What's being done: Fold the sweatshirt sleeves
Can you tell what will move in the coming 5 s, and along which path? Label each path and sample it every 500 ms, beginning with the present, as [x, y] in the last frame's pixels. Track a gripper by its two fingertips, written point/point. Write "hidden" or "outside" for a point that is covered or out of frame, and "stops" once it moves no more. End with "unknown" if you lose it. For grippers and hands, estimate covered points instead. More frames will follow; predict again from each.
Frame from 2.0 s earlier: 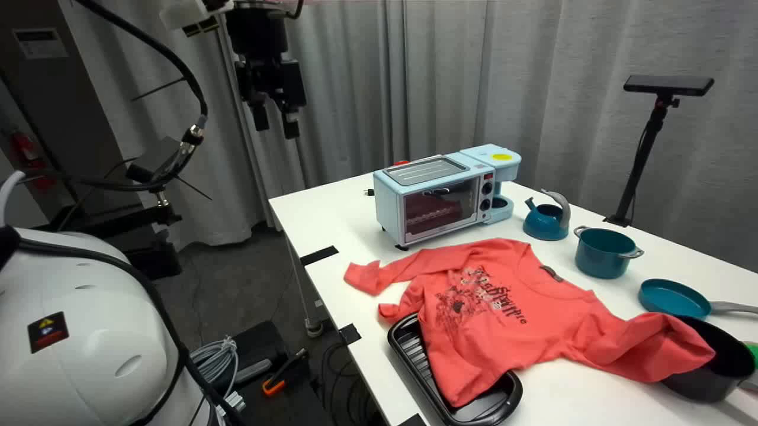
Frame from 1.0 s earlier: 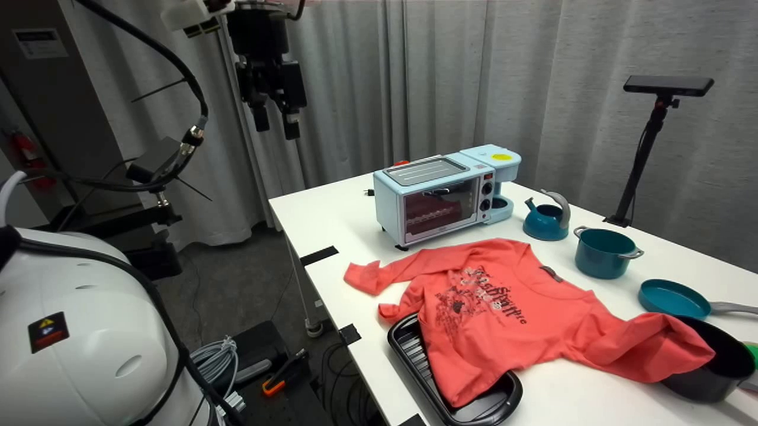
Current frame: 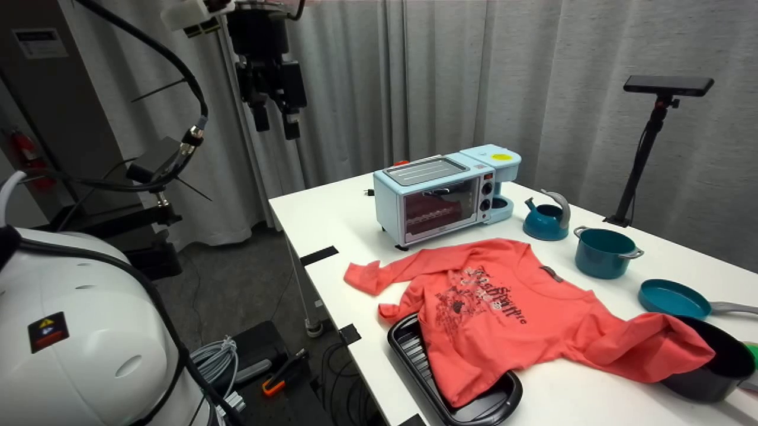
black robot gripper: [262, 130]/[293, 138] [264, 131]/[295, 138] [278, 134]/[309, 141] [325, 158]/[357, 170] [347, 188]/[377, 202] [349, 193]/[378, 208] [362, 202]/[391, 219] [367, 232]/[395, 250] [354, 258]/[378, 276] [359, 262]/[381, 278] [364, 266]/[383, 280]

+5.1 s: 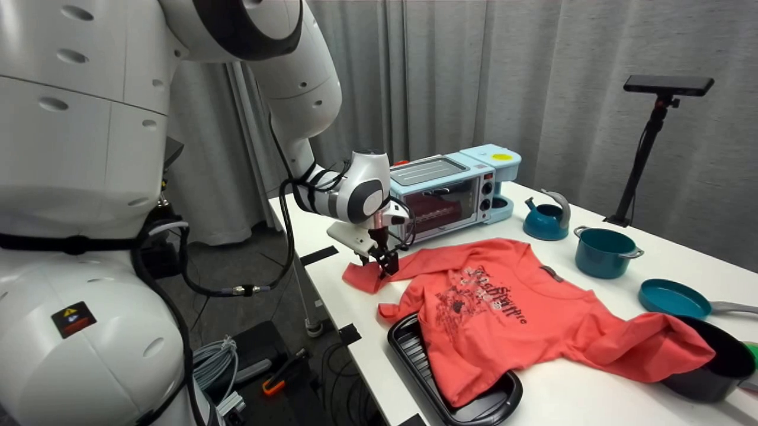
black robot gripper: [365, 266]/[383, 279] [371, 266]/[376, 270] [376, 252]/[381, 255] [396, 227]/[401, 231] [458, 220]/[463, 224] [520, 241]/[525, 245] [546, 240]/[560, 252] [558, 232]/[578, 250] [561, 235]/[582, 253] [572, 260]/[592, 280] [582, 285]/[602, 307]

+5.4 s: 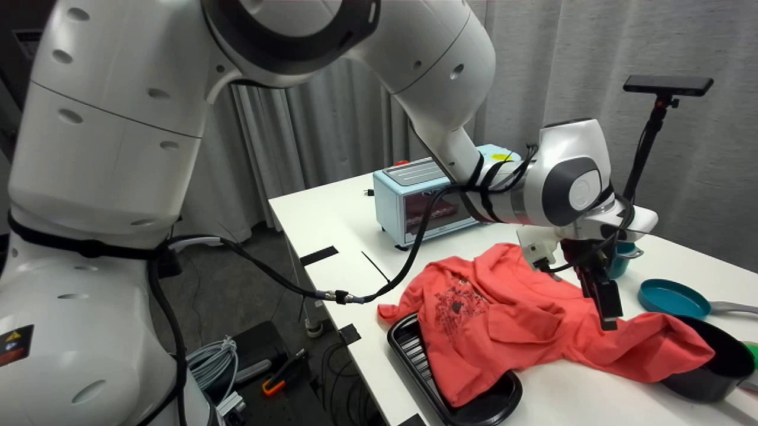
coral red sweatshirt: [526, 321] [526, 321] [526, 320] [525, 318] [517, 309] [502, 308] [495, 310] [490, 315] stops
black robot gripper: [590, 305]/[610, 329] [611, 322]/[630, 346] [624, 329]/[635, 344] [627, 316]/[632, 322] [615, 253]/[621, 259] [555, 214]/[560, 218] [503, 214]/[508, 218] [482, 213]/[494, 225] [480, 211]/[500, 230] [486, 206]/[510, 228] [495, 194]/[522, 218]

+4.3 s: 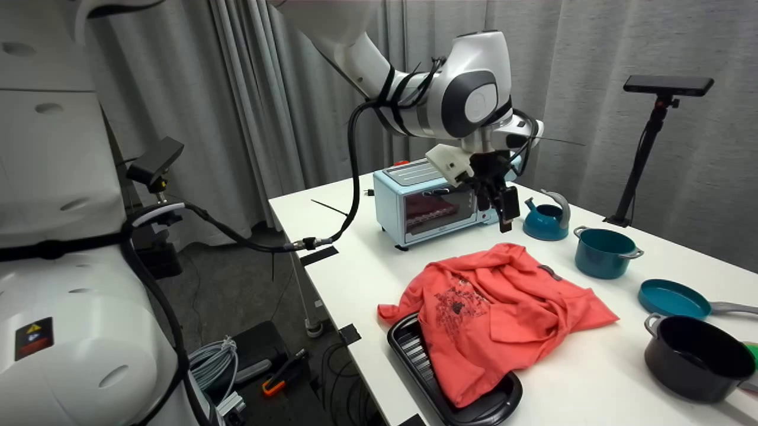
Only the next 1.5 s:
black robot gripper: [483, 211]/[506, 232] [492, 198]/[518, 221] stops

